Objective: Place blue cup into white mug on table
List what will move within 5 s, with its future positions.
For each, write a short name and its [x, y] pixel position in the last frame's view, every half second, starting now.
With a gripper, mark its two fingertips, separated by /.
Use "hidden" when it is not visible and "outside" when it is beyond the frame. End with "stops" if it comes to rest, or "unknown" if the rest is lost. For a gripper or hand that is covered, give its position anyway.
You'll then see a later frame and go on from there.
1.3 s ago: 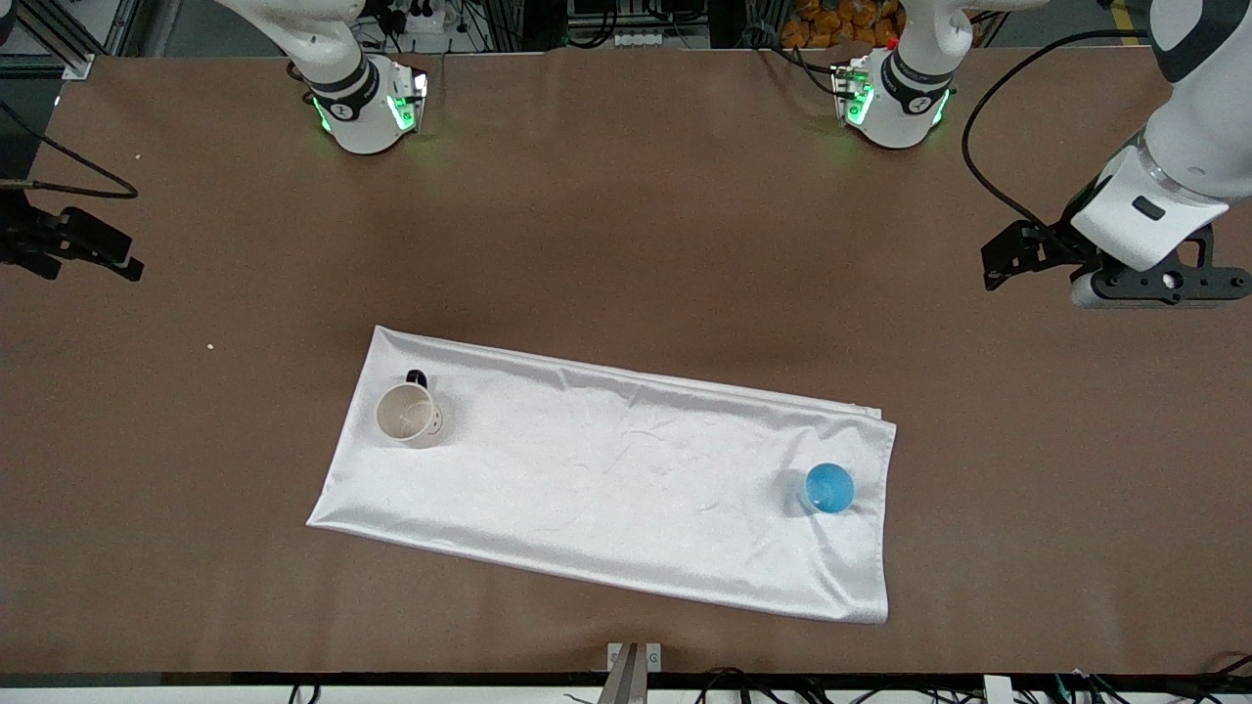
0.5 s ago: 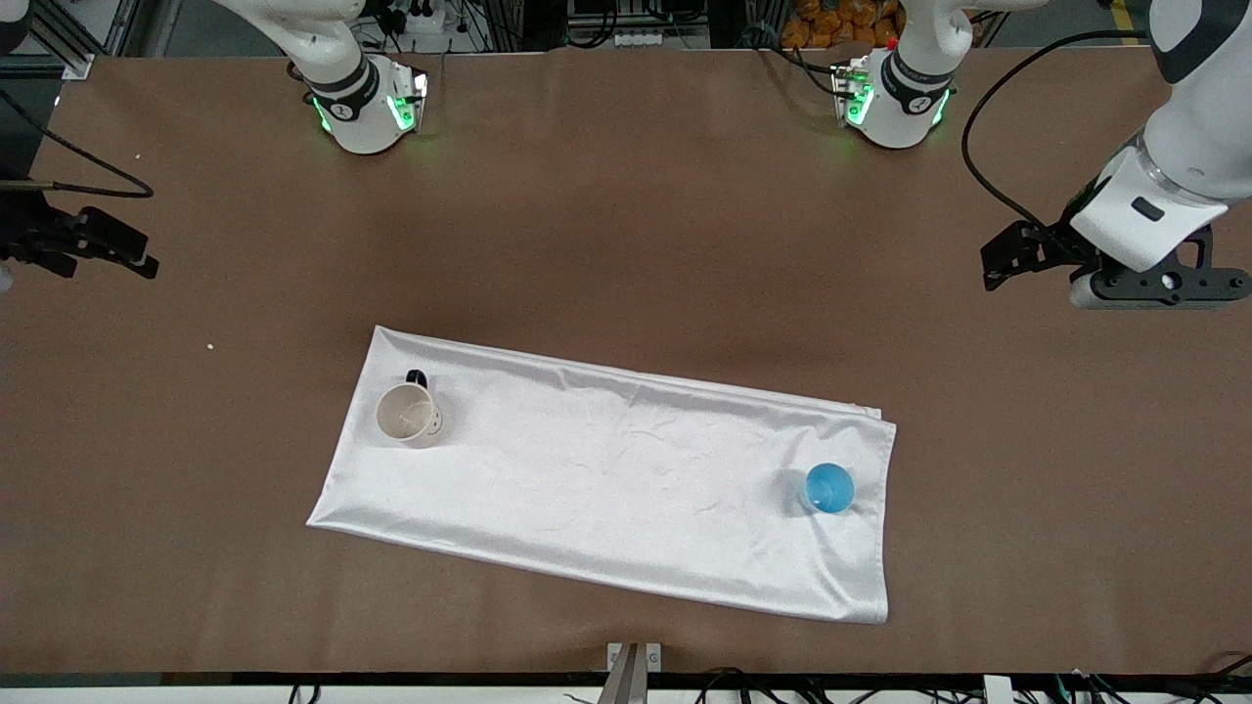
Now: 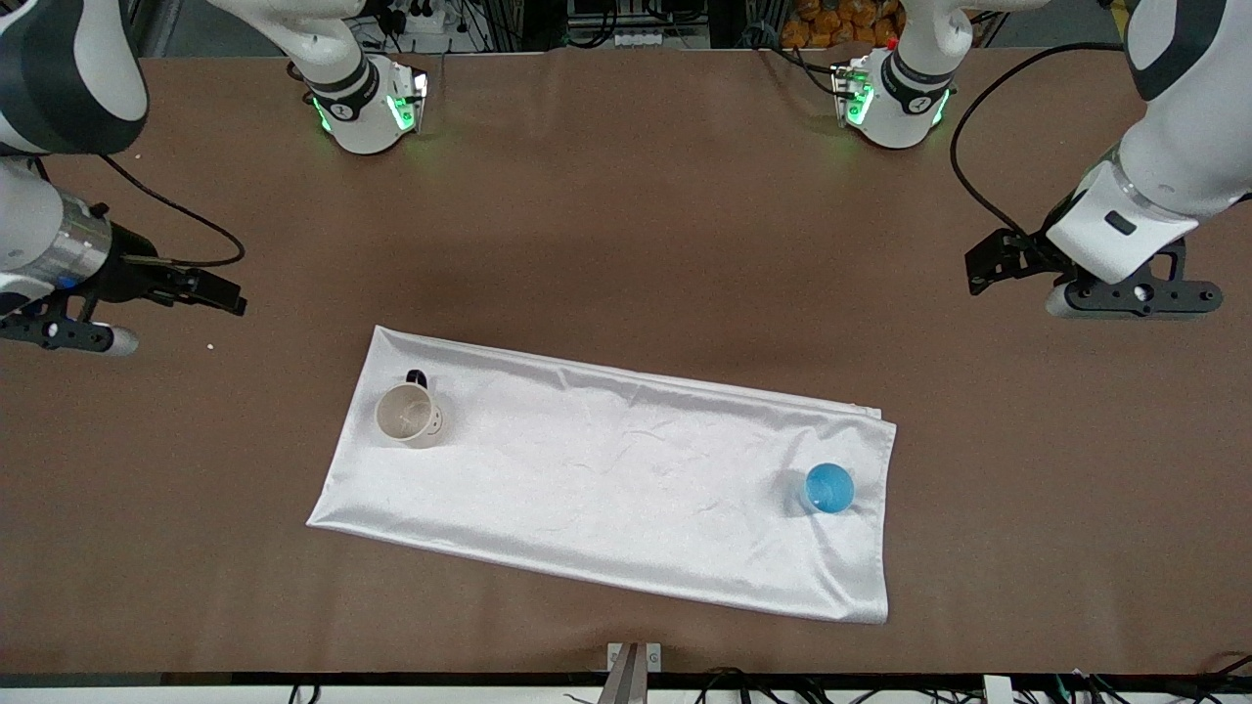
white mug: [409, 413] [409, 413] [409, 413] [409, 413] [409, 413] [409, 413] [409, 413] [407, 421] [407, 428] [412, 429] [443, 413]
robot's left gripper: [974, 290]/[1053, 291] [898, 333]/[972, 341] [840, 368]/[908, 380] [810, 393]/[875, 405] [801, 417]/[862, 431] [787, 444]/[844, 459] [768, 449]/[823, 466] [767, 452]/[821, 471] [772, 461]/[828, 482] [772, 461]/[825, 487] [780, 469]/[815, 490]
robot's right gripper: [177, 299]/[242, 308] [233, 318]/[293, 325] [306, 329]/[363, 337] [377, 335]/[431, 346] [412, 350]/[463, 357] [403, 371]/[455, 374] [382, 388]/[435, 390] [387, 396]/[436, 397] [411, 400]/[419, 400] [413, 400]/[419, 400] [451, 385]/[457, 386]

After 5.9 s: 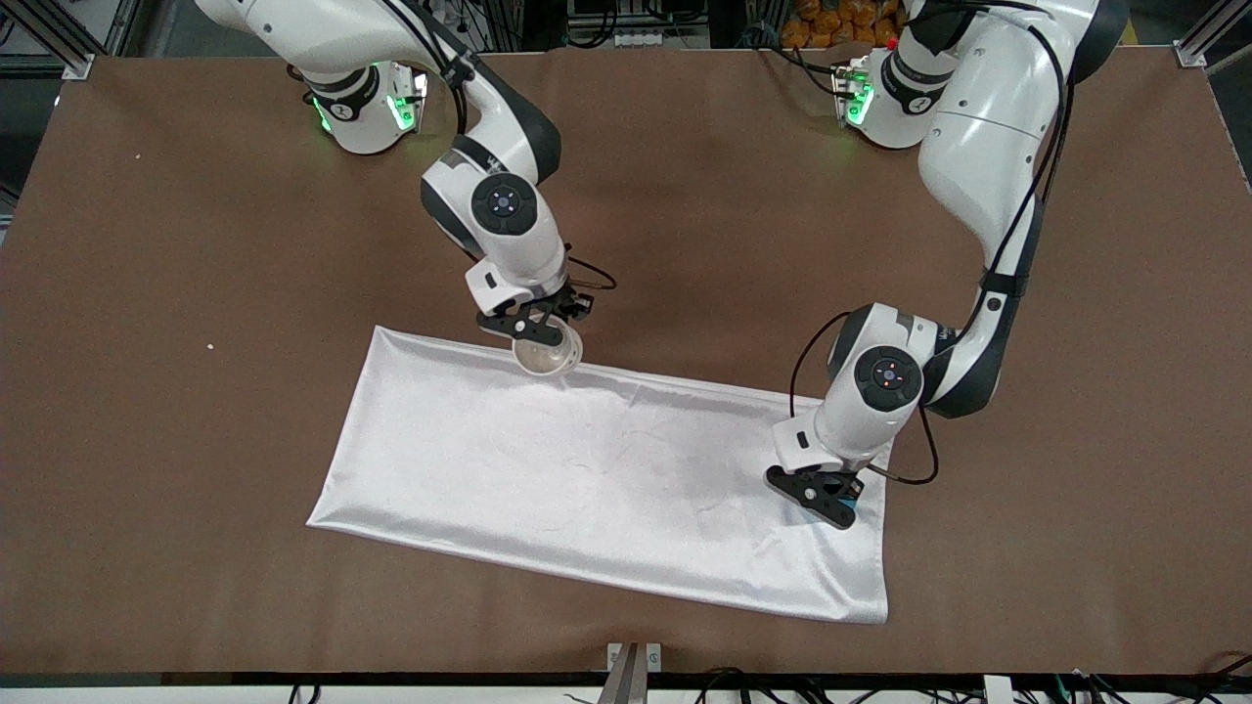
white mug: [548, 348] [581, 325] [614, 301] [613, 306] [619, 296] stops
blue cup: [837, 491] [863, 475] [888, 460] [873, 370] [863, 356] [861, 353] [861, 354] [846, 347] [795, 327] [735, 303] [675, 280]
robot's left gripper: [803, 489]/[806, 491] [830, 492]/[833, 493] [848, 450]/[851, 451] [845, 370]/[848, 371] [839, 342]/[842, 342] [840, 343]/[843, 343] [839, 343]/[842, 344] [826, 339]/[830, 339] [780, 327]/[784, 328] [713, 305]/[715, 306] [647, 274]/[649, 275]
robot's right gripper: [556, 314]/[561, 315] [605, 271]/[610, 273] [624, 270]/[629, 272] [624, 278]/[628, 280] [633, 266]/[637, 268] [622, 255]/[653, 268] [620, 238]/[666, 257] [590, 262]/[640, 279] [475, 352]/[529, 362] [338, 408]/[394, 412] [322, 392]/[379, 394]

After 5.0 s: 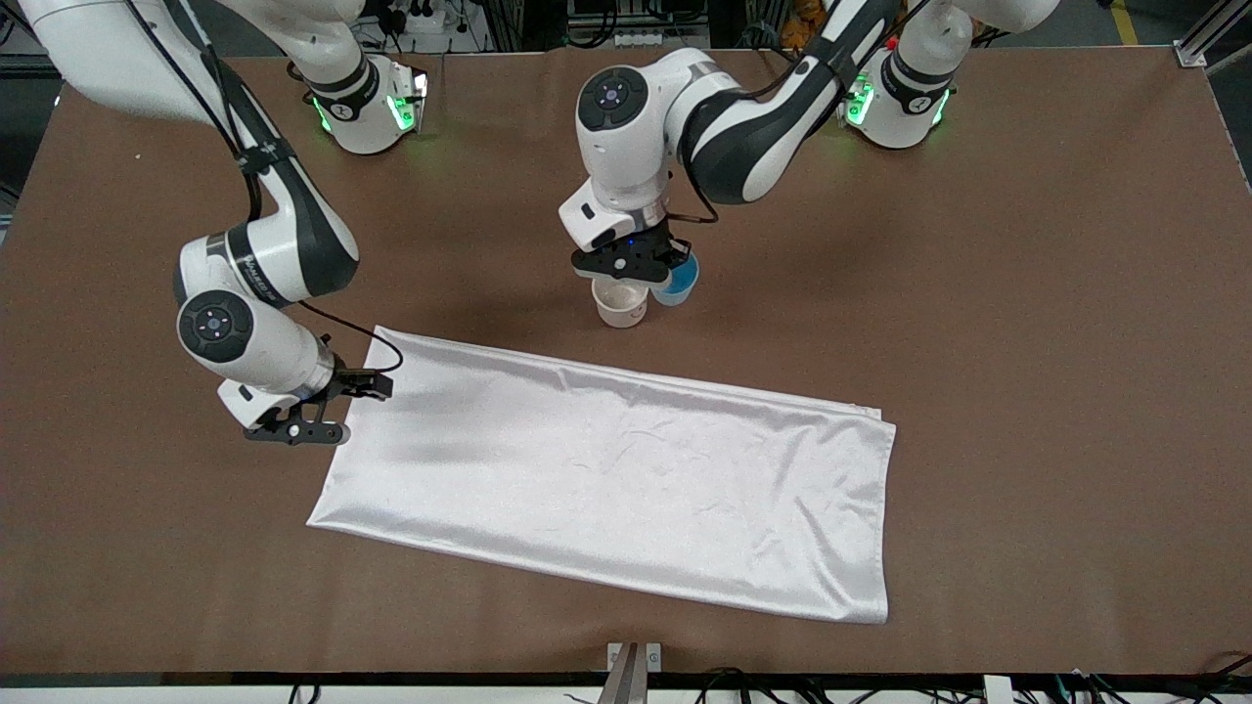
blue cup: [675, 280] [646, 268] [630, 272] [624, 282] [623, 285] stops
robot's left gripper: [647, 274]/[649, 275] [622, 258]/[624, 258] [601, 272]/[603, 272] [599, 275]/[601, 275] [599, 277]/[603, 278] [579, 276]/[618, 279] [574, 285]/[631, 288] [642, 289]/[709, 289] [735, 265]/[808, 265] [812, 242]/[888, 243] [895, 258]/[971, 261]
robot's right gripper: [322, 392]/[379, 394] [321, 312]/[380, 315] [264, 279]/[329, 278] [160, 270]/[237, 267] [120, 264]/[198, 257] [106, 255]/[182, 248] [95, 254]/[169, 247] [106, 276]/[180, 268] [101, 279]/[174, 273] [74, 274]/[150, 270] [60, 263]/[142, 257]

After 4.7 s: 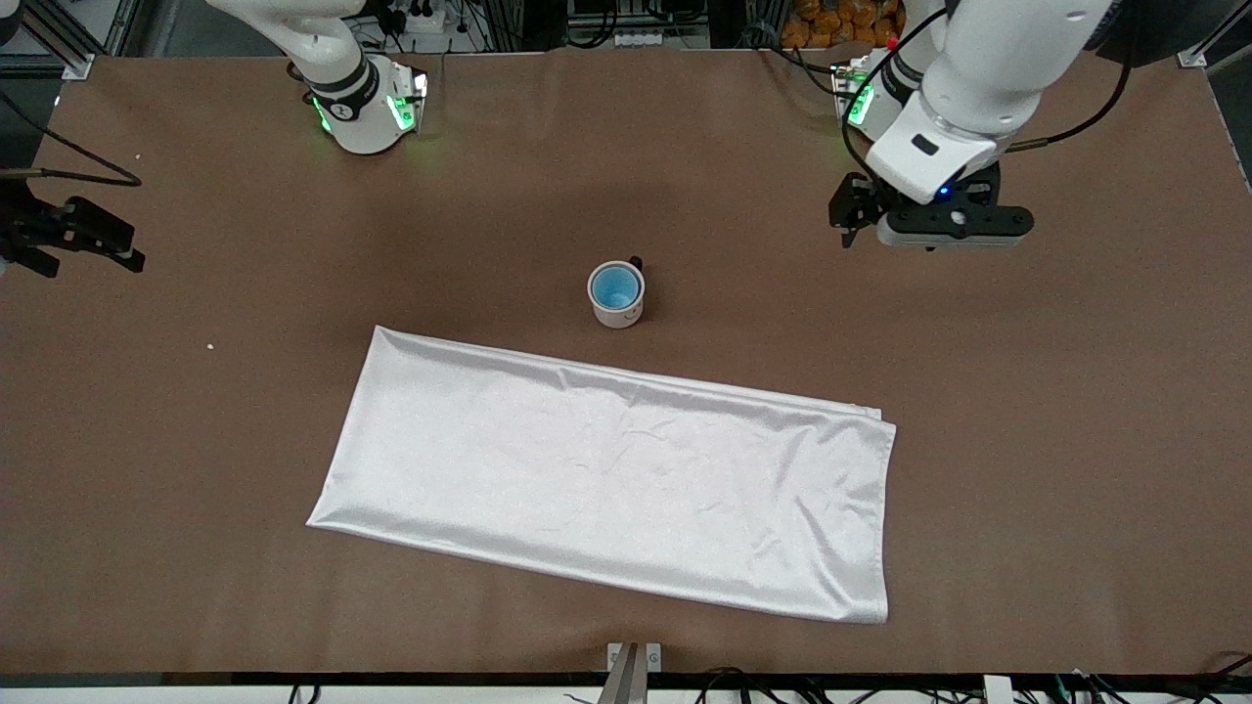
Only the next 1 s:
robot's left gripper: [847, 244]/[923, 246] [926, 268]/[1003, 267] [936, 269]/[1014, 270]

